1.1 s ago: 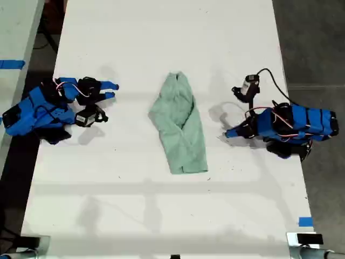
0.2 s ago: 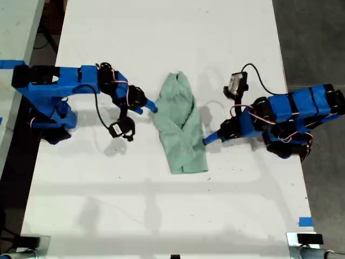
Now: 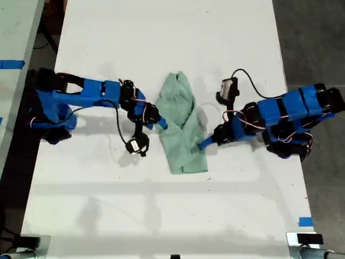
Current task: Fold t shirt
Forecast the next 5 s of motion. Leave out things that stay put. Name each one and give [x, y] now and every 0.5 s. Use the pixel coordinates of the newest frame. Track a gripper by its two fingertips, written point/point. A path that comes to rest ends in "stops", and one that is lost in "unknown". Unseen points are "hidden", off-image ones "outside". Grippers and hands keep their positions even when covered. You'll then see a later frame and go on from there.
robot's left gripper: [160, 128]/[169, 128] [173, 159]/[183, 160] [177, 160]/[177, 160] [173, 163]/[173, 163] [169, 111]/[169, 111] [160, 79]/[170, 78] [132, 65]/[132, 65] [119, 87]/[119, 86] [112, 88]/[113, 88] [110, 86]/[111, 85] [110, 85]/[110, 85]
robot's right gripper: [218, 143]/[203, 144] [215, 145]/[201, 147] [206, 152]/[202, 152] [193, 169]/[192, 169] [196, 125]/[195, 125] [227, 91]/[214, 88] [240, 116]/[239, 116] [231, 136]/[231, 136] [232, 131]/[229, 133] stops

